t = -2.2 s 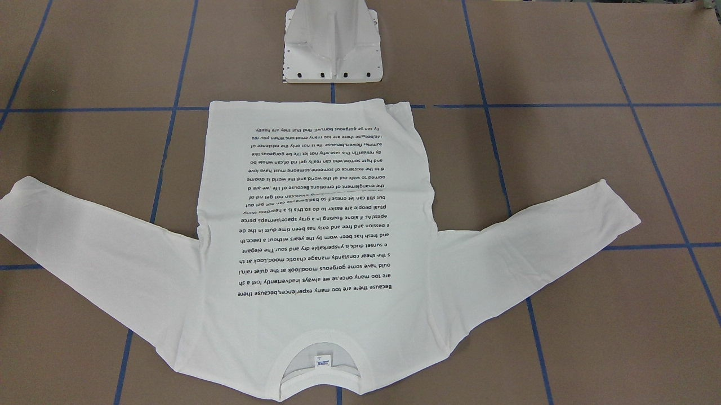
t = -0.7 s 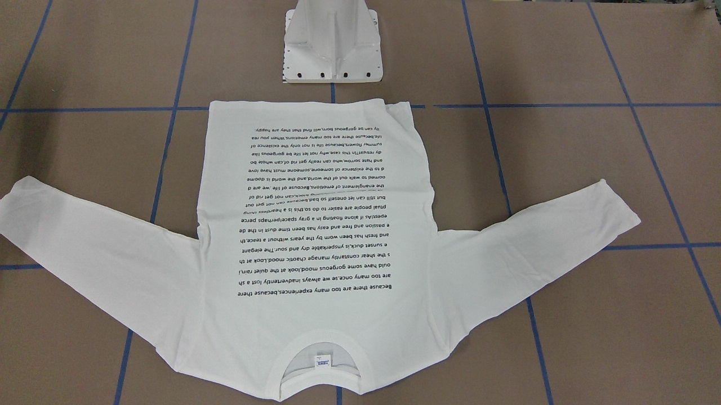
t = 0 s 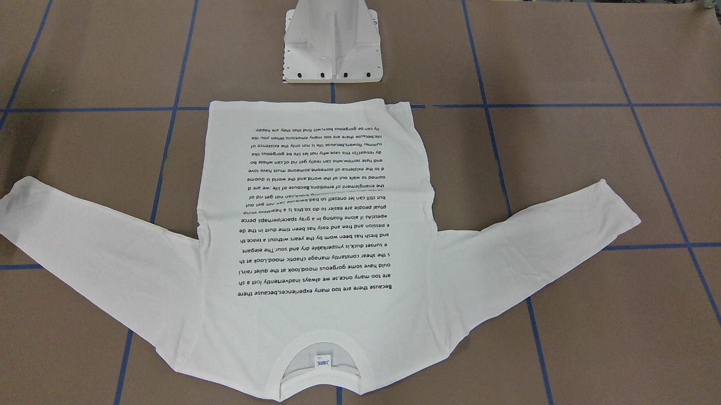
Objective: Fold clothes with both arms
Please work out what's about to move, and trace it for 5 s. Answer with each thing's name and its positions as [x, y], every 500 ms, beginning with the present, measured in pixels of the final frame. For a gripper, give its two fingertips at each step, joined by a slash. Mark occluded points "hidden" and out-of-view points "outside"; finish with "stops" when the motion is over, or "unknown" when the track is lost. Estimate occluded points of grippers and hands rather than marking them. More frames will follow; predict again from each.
white long-sleeved printed shirt: [317, 254] [317, 254] [317, 254] [317, 254] [318, 254] [323, 257] [333, 257] [345, 256] stops
robot's right gripper: outside [1, 215]/outside [4, 218]/outside outside [15, 212]/[14, 212] [71, 230]/[70, 230] [209, 248]/[208, 248] [341, 253]/[340, 253] [399, 233]/[398, 233] [416, 216]/[414, 216] [421, 214]/[419, 214]

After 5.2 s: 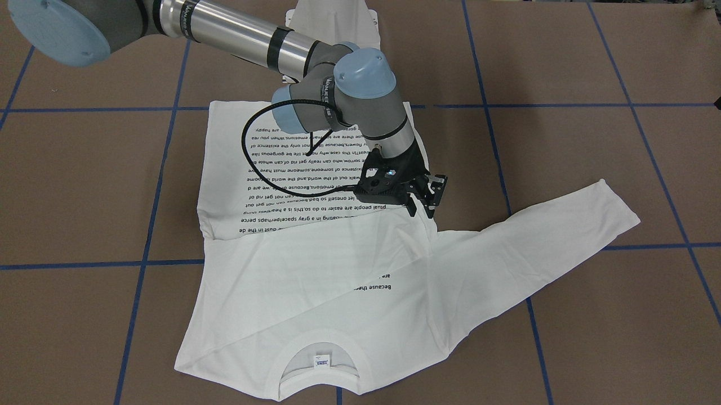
white long-sleeved printed shirt: [349, 255] [349, 255] [349, 255] [349, 255] [349, 255] [349, 255] [349, 255] [349, 255] [348, 255] [343, 255] [333, 255]
robot's left gripper: outside/[719, 109] outside/[710, 129] [700, 181]/[664, 177] [658, 205]/[627, 202] [646, 214]/[617, 212] [644, 215]/[617, 214] [640, 215]/[615, 214] [636, 215]/[616, 215] [626, 220]/[625, 220] [591, 220]/[590, 220] [446, 208]/[445, 208]
robot's right gripper: [431, 216]/[416, 215] [443, 217]/[402, 212] [388, 236]/[349, 226] [351, 243]/[315, 231] [346, 244]/[311, 231] [344, 244]/[309, 231] [343, 244]/[309, 231] [343, 244]/[309, 231] [343, 244]/[309, 231] [318, 240]/[284, 229] [233, 256]/[199, 246]

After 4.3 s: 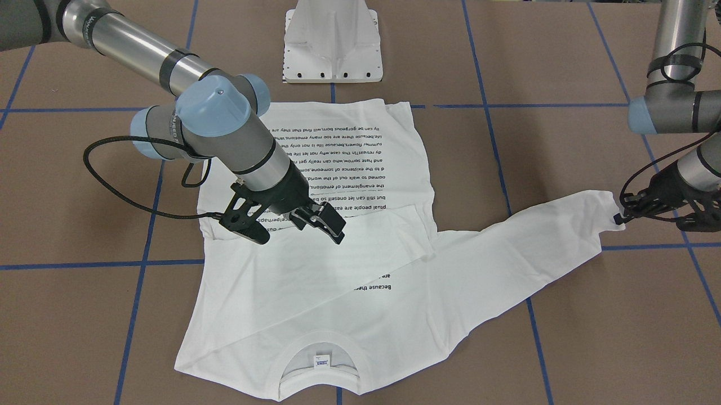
white long-sleeved printed shirt: [348, 255] [338, 255] [327, 255] [321, 254] stops
robot's left gripper: [617, 222]/[616, 222] [514, 215]/[513, 215] [371, 202]/[370, 202] [257, 211]/[256, 211] [227, 208]/[226, 208] [214, 209]/[213, 209] [214, 214]/[207, 214] [221, 204]/[188, 201] [285, 169]/[253, 164] [354, 145]/[322, 137] [361, 145]/[329, 137]
robot's right gripper: [339, 241]/[305, 228] [274, 249]/[240, 238] [193, 259]/[158, 251] [157, 259]/[123, 251] [124, 262]/[90, 254] [117, 263]/[83, 254] [116, 264]/[82, 255] [129, 249]/[96, 240] [180, 183]/[151, 175] [223, 125]/[196, 114] [230, 110]/[207, 98]

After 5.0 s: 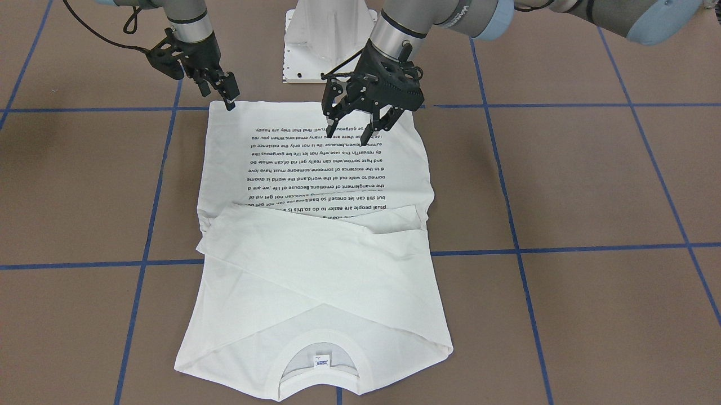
robot's left gripper: [360, 145]/[329, 137] [362, 145]/[331, 138] [363, 146]/[332, 138] [367, 144]/[336, 137] [369, 143]/[337, 136] [372, 143]/[340, 136] [387, 142]/[358, 138] [403, 127]/[379, 130] [410, 109]/[389, 116] [414, 105]/[396, 112] [415, 105]/[399, 111]
robot's right gripper: [231, 111]/[208, 98] [225, 113]/[205, 100] [224, 112]/[207, 101] [223, 110]/[209, 100] [222, 108]/[213, 101] [219, 104]/[219, 104] [219, 98]/[219, 98] [215, 97]/[215, 97] stops

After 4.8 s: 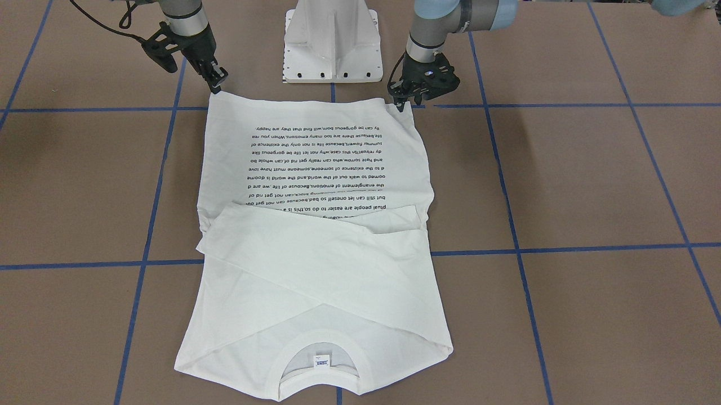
white long-sleeved printed shirt: [317, 250] [317, 250] [317, 250] [316, 245] [315, 236] [313, 227] [312, 229] [311, 232] [310, 246] [308, 259] [308, 269]
robot's left gripper: [416, 105]/[399, 111] [413, 105]/[400, 110] [408, 106]/[405, 107] [415, 105]/[415, 105] [422, 94]/[421, 95] [411, 73]/[410, 73] [391, 51]/[390, 51] [377, 92]/[377, 92] [387, 145]/[387, 145] [400, 199]/[400, 199] [415, 254]/[415, 254]
robot's right gripper: [217, 93]/[217, 93] [217, 92]/[217, 92] [217, 92]/[217, 92] [217, 92]/[217, 92] [218, 87]/[218, 87] [211, 73]/[211, 73] [202, 68]/[202, 68] [199, 103]/[199, 103] [188, 176]/[188, 176] [161, 245]/[161, 245] [164, 292]/[164, 292]

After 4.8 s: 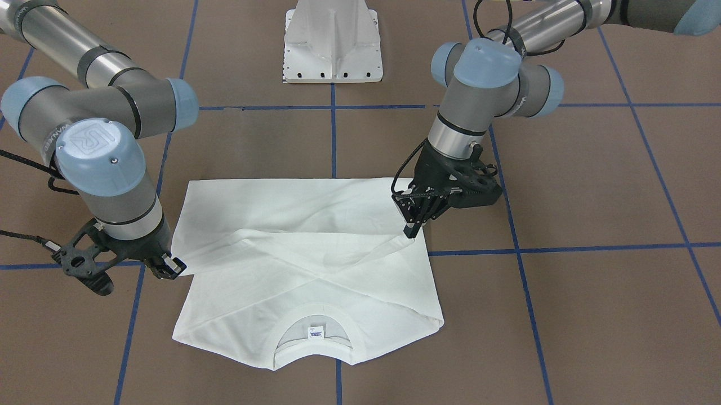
white long-sleeved printed shirt: [308, 268] [310, 271] [312, 273] [313, 276] [312, 277] [311, 279] [311, 279] [311, 279] [311, 279] [311, 279] [293, 252]
robot's left gripper: [409, 234]/[408, 234] [433, 283]/[433, 283] [446, 300]/[446, 300] [451, 310]/[451, 310] [453, 314]/[453, 314] [461, 313]/[448, 316] [480, 317]/[458, 322] [485, 309]/[462, 313] stops
robot's right gripper: [162, 272]/[162, 272] [165, 313]/[165, 313] [166, 323]/[166, 323] [165, 328]/[165, 328] [167, 329]/[167, 329] [171, 332]/[166, 329] [179, 324]/[147, 305] [185, 244]/[159, 220] [211, 217]/[191, 193] [211, 211]/[200, 197] [209, 200]/[209, 200]

